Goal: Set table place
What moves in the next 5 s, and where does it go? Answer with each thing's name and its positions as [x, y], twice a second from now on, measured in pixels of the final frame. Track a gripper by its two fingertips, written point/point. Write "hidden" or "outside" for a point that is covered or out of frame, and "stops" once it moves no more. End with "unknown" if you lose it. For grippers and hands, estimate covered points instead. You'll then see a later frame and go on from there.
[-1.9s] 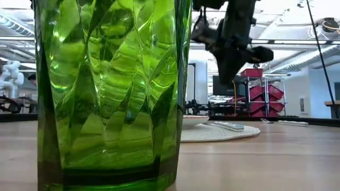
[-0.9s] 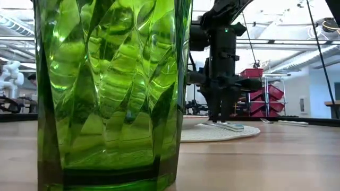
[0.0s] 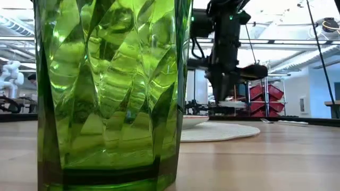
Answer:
knife with pale patterned handle: [225, 105] [224, 107] [223, 115] [223, 117] [226, 119] [225, 124] [231, 128] stops
right gripper: [217, 105]/[220, 104] [218, 109]/[222, 108] [217, 117]/[221, 116] [217, 119]/[221, 118] [218, 122]/[222, 120] [217, 124]/[223, 123] [224, 117]/[235, 118] [271, 51]/[282, 54] [322, 33]/[335, 37] outside outside

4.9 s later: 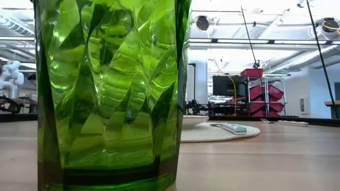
spoon with teal handle: hidden hidden hidden hidden hidden hidden [269, 63] [254, 84] [243, 105] [248, 121] [246, 126]
right gripper: outside outside outside outside outside outside [258, 73]/[264, 72] [242, 93]/[248, 92] [230, 112]/[236, 111] [234, 125]/[240, 124] [233, 124]/[241, 123]

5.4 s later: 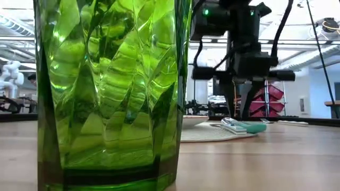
right gripper: [232, 118]/[243, 118] [234, 94]/[242, 96] [235, 70]/[242, 73] [236, 47]/[241, 50] [241, 39]/[245, 43] [241, 40]/[245, 44] [240, 43]/[244, 47] [239, 46]/[243, 50] [238, 47]/[242, 51] [236, 47]/[240, 51] [235, 48]/[239, 51]
left gripper: outside outside outside outside [45, 72]/[58, 66] [48, 85]/[60, 79] [52, 101]/[62, 96] [55, 117]/[63, 112] [60, 112]/[67, 108] [65, 103]/[71, 99] [71, 93]/[75, 90]

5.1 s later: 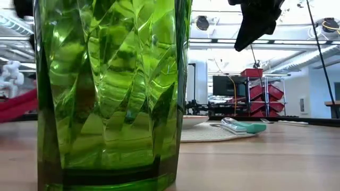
red folded napkin: [33, 102] [40, 111] [48, 120] [50, 123] stops
right gripper: [234, 48]/[239, 51] [234, 48]/[238, 51] [233, 48]/[237, 51] [232, 48]/[236, 51] [232, 48]/[236, 52] [235, 49]/[239, 53] [241, 62]/[247, 65] [259, 90]/[268, 91] [270, 109]/[280, 109] [271, 116]/[277, 116] [272, 123]/[275, 123]
left gripper: [72, 91]/[75, 89] [85, 103]/[89, 100] [98, 114]/[102, 112] [104, 117]/[111, 114] [104, 106]/[114, 102] [104, 64]/[114, 59] [104, 45]/[114, 41] stops

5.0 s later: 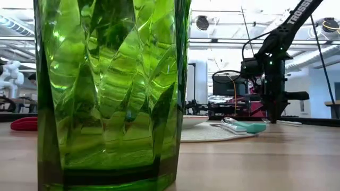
fork with white handle: [283, 122] [228, 61] [195, 25] hidden hidden hidden hidden hidden hidden hidden hidden
right gripper: [272, 123]/[275, 123] [222, 61]/[225, 63] [182, 22]/[185, 25] [167, 18]/[169, 20] [165, 10]/[170, 17] [165, 8]/[172, 17] [171, 3]/[178, 10] outside [201, 0]/[204, 2] stops
left gripper: [104, 42]/[114, 39] [110, 37]/[120, 33] [124, 32]/[132, 26] [143, 27]/[150, 21] [154, 23]/[157, 19] [154, 22]/[157, 20] [148, 22]/[150, 20] [129, 28]/[132, 25] [95, 59]/[98, 56] [81, 95]/[84, 92] [76, 111]/[80, 109]

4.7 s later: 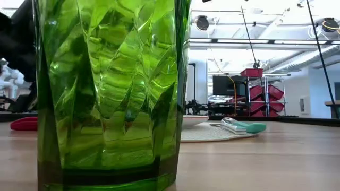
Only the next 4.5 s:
left gripper: [77, 109]/[80, 107] [76, 113]/[79, 111] [75, 117]/[79, 115] [73, 120]/[78, 117] [71, 119]/[79, 116] [72, 103]/[81, 98] [70, 68]/[79, 63] [68, 56]/[77, 50] [71, 56]/[80, 50] [74, 56]/[83, 50]

